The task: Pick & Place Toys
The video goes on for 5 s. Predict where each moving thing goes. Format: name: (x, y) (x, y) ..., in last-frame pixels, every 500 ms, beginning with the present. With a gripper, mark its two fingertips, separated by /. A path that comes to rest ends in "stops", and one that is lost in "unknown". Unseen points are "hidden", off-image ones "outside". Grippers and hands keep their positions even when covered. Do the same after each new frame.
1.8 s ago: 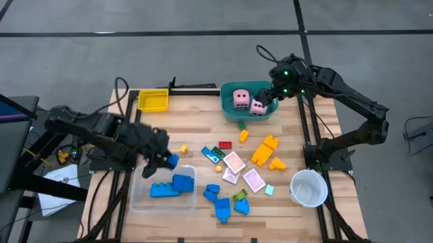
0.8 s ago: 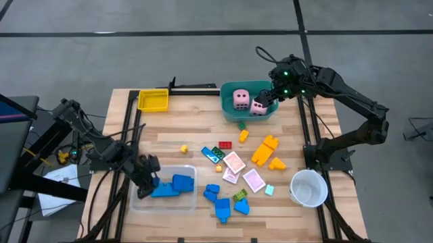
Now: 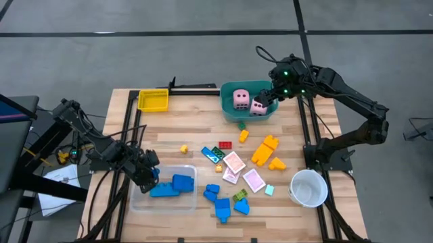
small blue block: (155, 173) (162, 181) (159, 180) hidden (158, 180) stops
robot's left gripper: (154, 173)/(156, 179) (153, 172)/(156, 180) (154, 173)/(157, 180) (164, 180)/(165, 188) (188, 166)/(187, 173) (194, 106)/(197, 111) (192, 126)/(197, 129) (187, 136)/(192, 139) (181, 145)/(187, 148) (180, 149)/(186, 152) (182, 150)/(186, 152)

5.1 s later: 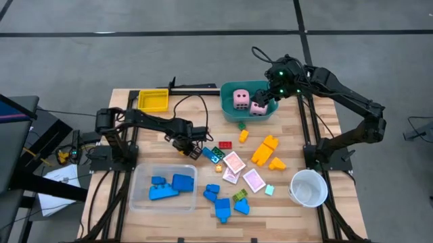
small yellow brick: (183, 150) hidden (185, 140) (165, 180) (162, 189) (158, 198) (155, 203) stops
robot's left gripper: (183, 150)/(186, 152) (191, 141)/(194, 143) (188, 141)/(188, 145) (167, 179)/(165, 183) (163, 189)/(163, 193) (164, 180)/(163, 190) (163, 177)/(162, 192) (170, 191)/(165, 201) (167, 197)/(167, 198) (166, 200)/(166, 200) (182, 170)/(180, 175)
robot's right gripper: (251, 99)/(263, 93) (251, 99)/(263, 93) (251, 99)/(263, 93) (251, 100)/(264, 93) (251, 100)/(263, 93) (251, 101)/(263, 94) (251, 101)/(263, 94) (251, 101)/(263, 94) (251, 106)/(264, 100) (260, 114)/(274, 108) (272, 131)/(289, 125)

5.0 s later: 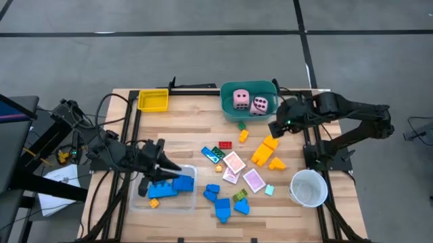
yellow wedge block: (277, 164) (277, 164) (277, 164) (277, 164) (277, 164) (277, 164) (278, 163) (276, 159) (261, 141) (243, 128) (224, 117)
robot's left gripper: (182, 170)/(180, 175) (186, 149)/(183, 165) (187, 145)/(183, 165) (187, 145)/(183, 164) (188, 142)/(185, 160) (188, 142)/(185, 160) (188, 143)/(185, 159) (188, 143)/(185, 159) (189, 136)/(188, 151) (195, 116)/(199, 130) (211, 115)/(217, 130)
robot's right gripper: (272, 131)/(289, 125) (270, 157)/(285, 148) (268, 162)/(281, 153) (269, 165)/(281, 157) (269, 167)/(280, 158) (271, 169)/(282, 159) (270, 166)/(278, 160) (268, 164)/(276, 159) (249, 139)/(253, 139) (241, 122)/(239, 122) (222, 113)/(219, 109)

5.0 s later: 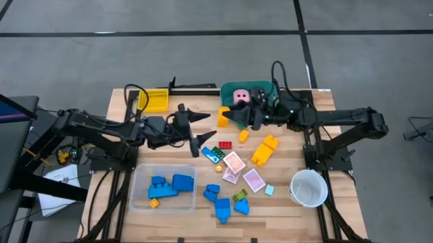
yellow wedge block: (224, 117) (209, 119) (209, 115) (210, 111) (210, 127) (195, 152) (181, 176) (176, 185) (180, 189) (179, 200) (176, 201)
robot's left gripper: (211, 115)/(217, 130) (211, 112)/(216, 127) (210, 111)/(215, 123) (207, 109)/(214, 120) (194, 123)/(198, 135) (156, 113)/(153, 123) (150, 108)/(147, 119) (157, 113)/(155, 124) stops
robot's right gripper: (222, 113)/(219, 109) (205, 115)/(204, 112) (204, 113)/(205, 108) (205, 111)/(208, 106) (204, 128)/(206, 122) (192, 153)/(190, 146) (173, 185)/(169, 175) (173, 194)/(171, 184) (175, 193)/(174, 183) (175, 192)/(174, 180) (183, 182)/(186, 170)

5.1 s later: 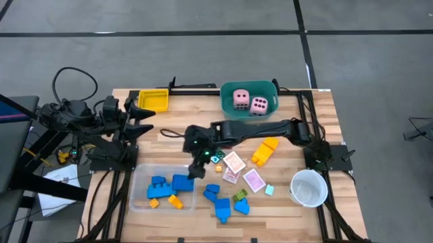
robot's left gripper: (158, 114)/(155, 126) (158, 116)/(155, 128) (158, 116)/(156, 128) (168, 121)/(166, 134) stops
robot's right gripper: (188, 178)/(193, 165) (224, 158)/(231, 142) (252, 165)/(257, 151) (265, 151)/(278, 149) (271, 142)/(283, 136) (269, 146)/(279, 137) (273, 150)/(283, 140) (269, 148)/(278, 138) (268, 147)/(276, 137) (271, 145)/(277, 138) (273, 147)/(278, 142)

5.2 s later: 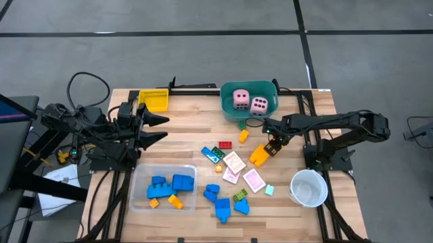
square yellow block: (273, 142) (273, 142) (273, 143) (273, 144) (273, 144) (274, 142) (267, 139) (253, 139) (251, 139) (228, 144) (211, 147)
robot's left gripper: (170, 120)/(168, 133) (170, 120)/(168, 133) (170, 120)/(168, 133) (170, 120)/(168, 133) (170, 120)/(168, 133) (170, 120)/(168, 133) (170, 120)/(168, 133) (173, 118)/(173, 130) (175, 118)/(175, 131) (175, 115)/(175, 128) (172, 99)/(175, 110)
robot's right gripper: (273, 146)/(277, 143) (275, 149)/(281, 145) (273, 150)/(284, 140) (272, 154)/(281, 143) (273, 153)/(280, 146) (274, 151)/(282, 144) (264, 146)/(271, 142) (247, 146)/(244, 141) (248, 148)/(244, 142) (231, 150)/(226, 142) (198, 165)/(192, 156)

